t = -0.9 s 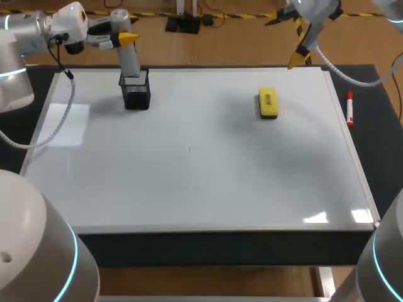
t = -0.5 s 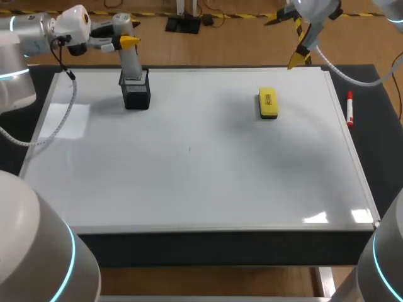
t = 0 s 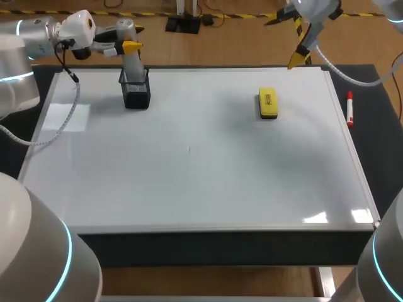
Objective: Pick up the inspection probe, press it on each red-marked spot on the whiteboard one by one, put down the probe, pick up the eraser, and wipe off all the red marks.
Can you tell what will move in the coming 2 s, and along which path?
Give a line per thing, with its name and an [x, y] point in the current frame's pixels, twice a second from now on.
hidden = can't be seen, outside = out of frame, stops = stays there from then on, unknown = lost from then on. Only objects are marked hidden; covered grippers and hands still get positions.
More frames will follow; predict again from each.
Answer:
gray cylindrical inspection probe: [131, 53] [132, 61] [133, 66] [133, 72] [134, 77]
robot's left gripper: [138, 35] [139, 43] [138, 50] [139, 55] [139, 56]

